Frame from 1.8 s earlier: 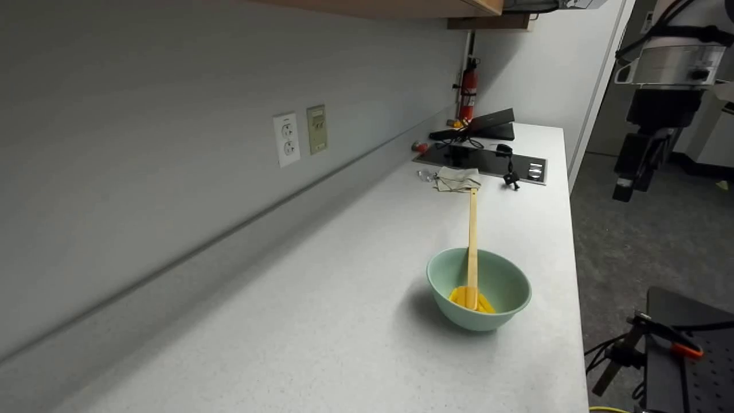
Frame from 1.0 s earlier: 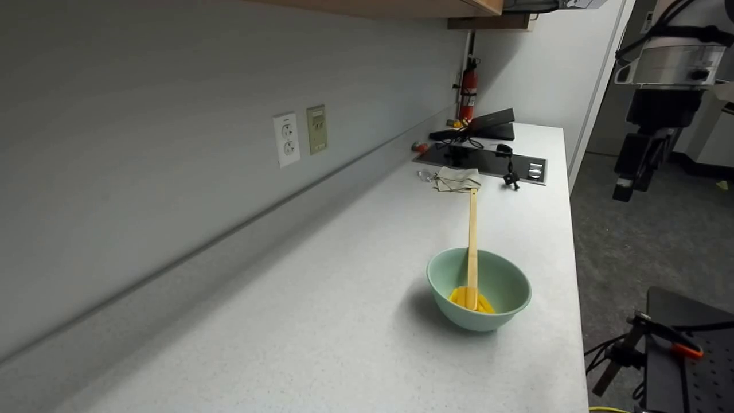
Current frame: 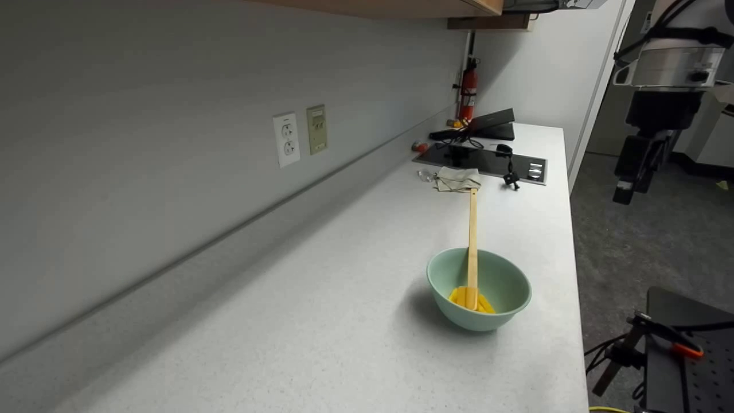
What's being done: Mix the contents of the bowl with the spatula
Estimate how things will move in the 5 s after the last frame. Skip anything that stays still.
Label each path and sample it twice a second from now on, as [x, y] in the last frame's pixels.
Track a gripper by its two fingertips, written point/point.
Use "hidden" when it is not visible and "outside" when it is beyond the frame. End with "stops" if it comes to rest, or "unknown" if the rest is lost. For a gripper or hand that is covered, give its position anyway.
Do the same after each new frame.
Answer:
gripper: [640, 190]/[623, 202] [629, 194]/[610, 203] [612, 192]/[588, 198] [611, 194]/[581, 198] [585, 193]/[546, 194] [573, 190]/[534, 190] [565, 195]/[522, 194] [524, 190]/[482, 185] [523, 196]/[481, 191] [519, 204]/[477, 201] [517, 206]/[474, 202]

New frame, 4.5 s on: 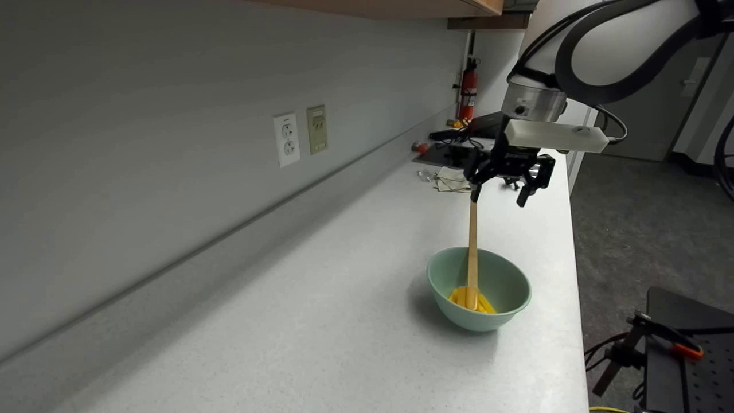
yellow spatula with wooden handle: [473, 254] [473, 254] [473, 254] [473, 254] [473, 254] [473, 253] [473, 250] [473, 247] [481, 241] [482, 235] [480, 228]
mint green bowl: [478, 289] [478, 289] [478, 289] [478, 289] [478, 289] [479, 289] [486, 290] [494, 290] stops
pile of yellow toy fries: [471, 302] [471, 302] [471, 302] [471, 302] [471, 302] [472, 302] [479, 303] [486, 304] [488, 296] [489, 292] [491, 290]
gripper: [519, 205]/[476, 201] [516, 206]/[474, 201] [502, 201]/[461, 195] [503, 204]/[462, 198] [496, 213]/[458, 209] [481, 214]/[466, 212] [474, 209]/[466, 208] [466, 197]/[459, 196] [477, 181]/[470, 181] [477, 176]/[470, 176] [476, 188]/[469, 188]

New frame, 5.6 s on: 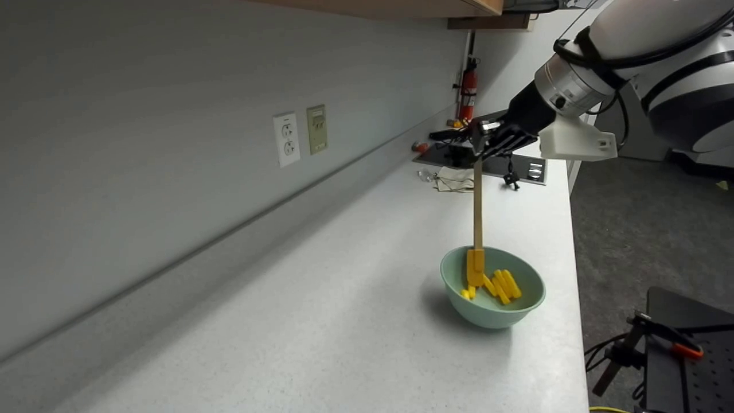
yellow spatula with wooden handle: [478, 220] [483, 237] [488, 254] [490, 258] [493, 262] [501, 291] [500, 276] [506, 275] [511, 291] [514, 301] [497, 276]
mint green bowl: [492, 287] [500, 299] [508, 312] [513, 318] [518, 323] [531, 341] [531, 341] [531, 341] [533, 343] [550, 355] [541, 343]
pile of yellow toy fries: [492, 287] [499, 308] [506, 330] [509, 341] [513, 346] [524, 366] [517, 362] [516, 362] [518, 363] [531, 374] [515, 355]
gripper: [476, 161]/[470, 161] [479, 180]/[473, 180] [479, 204]/[472, 204] [478, 188]/[472, 187] [479, 190]/[472, 190] [478, 222]/[472, 222] [480, 193]/[473, 192] [484, 200]/[477, 199] [486, 212]/[479, 212] [482, 227]/[476, 228] [474, 201]/[468, 201]

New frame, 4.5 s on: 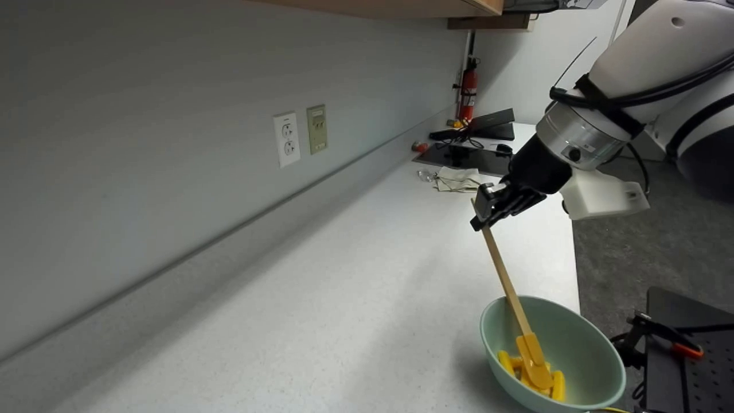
yellow spatula with wooden handle: [514, 302] [495, 274] [491, 272] [488, 272] [485, 272] [492, 277] [499, 282] [505, 285] [497, 272] [499, 277] [503, 288]
mint green bowl: [552, 356] [540, 342] [537, 339] [534, 336] stops
pile of yellow toy fries: [532, 375] [514, 354] [516, 350] [519, 348] [522, 346] [523, 348] stops
gripper: [482, 226]/[475, 227] [474, 199]/[467, 199] [467, 185]/[460, 185] [471, 212]/[464, 212] [469, 198]/[462, 198] [467, 179]/[460, 179] [472, 197]/[465, 197] [479, 216]/[472, 216] [471, 197]/[464, 197] [475, 214]/[468, 214] [478, 221]/[465, 221]

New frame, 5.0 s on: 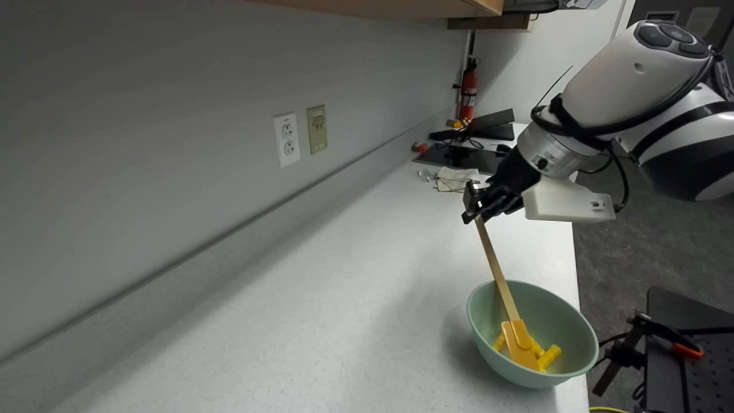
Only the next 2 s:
gripper: [478, 221]/[465, 221] [493, 233]/[457, 230] [500, 253]/[457, 248] [515, 191]/[472, 183] [525, 185]/[480, 176]

